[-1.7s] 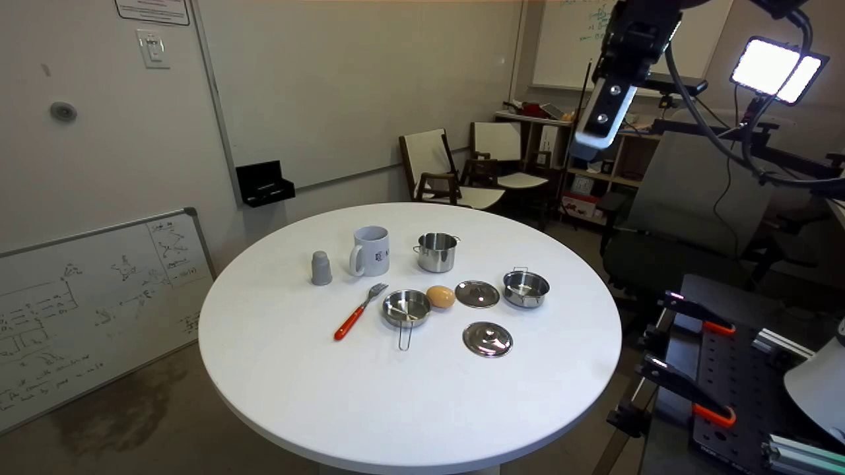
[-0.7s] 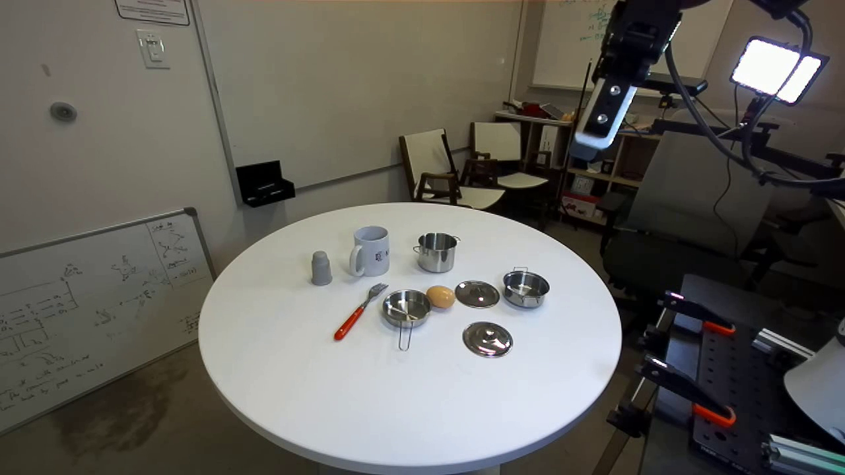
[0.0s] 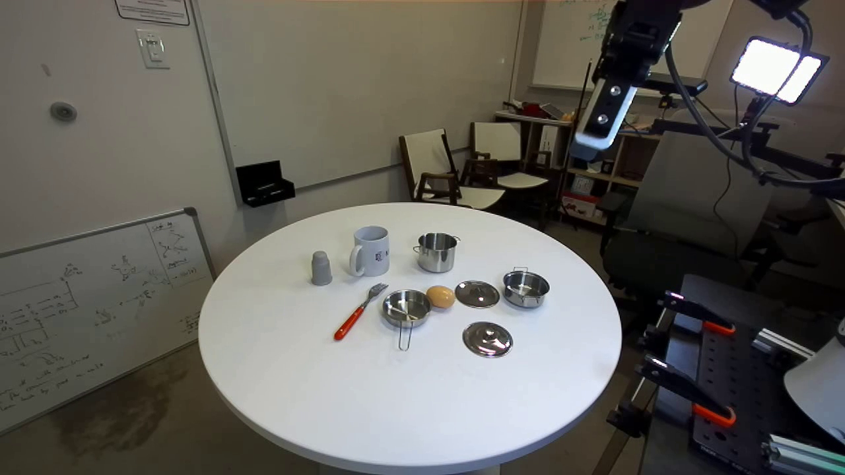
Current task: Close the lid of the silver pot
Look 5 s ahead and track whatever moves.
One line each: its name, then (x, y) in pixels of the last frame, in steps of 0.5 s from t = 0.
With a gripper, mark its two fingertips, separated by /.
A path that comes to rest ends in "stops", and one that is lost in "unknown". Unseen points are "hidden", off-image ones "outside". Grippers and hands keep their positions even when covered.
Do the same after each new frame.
round silver pot lid: (487, 339) (487, 339) (487, 339) (487, 339) (487, 339) (487, 339) (487, 339) (486, 339) (485, 338) (481, 331) (474, 321)
gripper: (577, 155)/(584, 146) (551, 194)/(548, 205) (519, 241)/(505, 268) (522, 248)/(504, 274) (526, 258)/(497, 279) (512, 292)/(481, 310) (500, 315)/(470, 335) (501, 325)/(470, 344) (502, 323)/(476, 337) (486, 329)/(477, 332) (484, 330)/(476, 332)

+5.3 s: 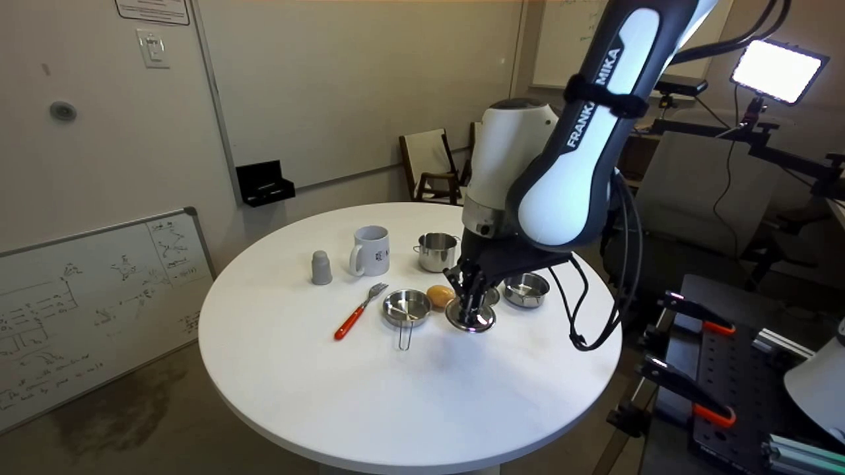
round silver pot lid: (470, 314) (487, 277) (505, 250) (513, 246) (527, 255) (536, 268) (521, 280) (501, 286) (494, 279) (476, 245) (467, 229)
gripper: (472, 306)/(464, 309) (484, 268)/(477, 271) (509, 236)/(502, 239) (510, 236)/(503, 239) (535, 248)/(528, 251) (541, 258)/(534, 260) (522, 270)/(514, 272) (498, 278)/(491, 280) (493, 274)/(486, 276) (474, 232)/(467, 234) (471, 226)/(464, 229)

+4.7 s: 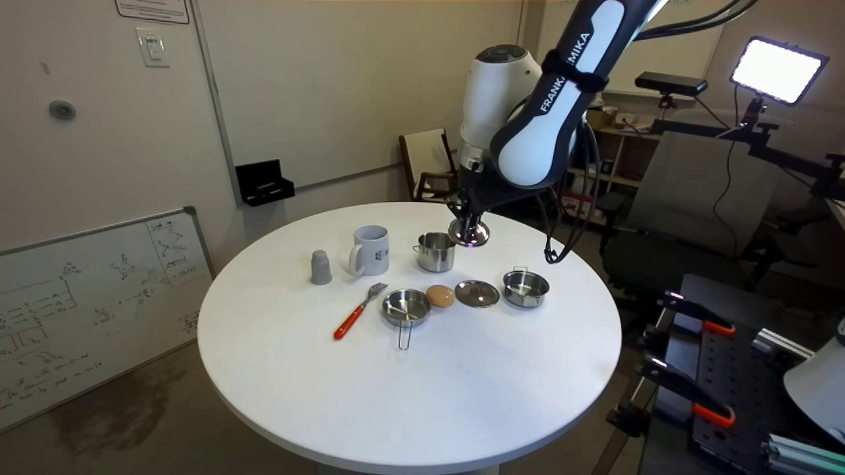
round silver pot lid: (469, 232) (467, 227) (463, 222) (445, 220) (438, 224) (442, 230) (443, 235) stops
gripper: (470, 225)/(464, 227) (471, 226)/(464, 228) (465, 214)/(459, 216) (445, 211)/(438, 213) (440, 217)/(433, 218) (441, 220)/(434, 221) (448, 229)/(441, 230) (443, 231)/(437, 232) (441, 232)/(433, 234) (450, 227)/(424, 232) (431, 199)/(398, 203)

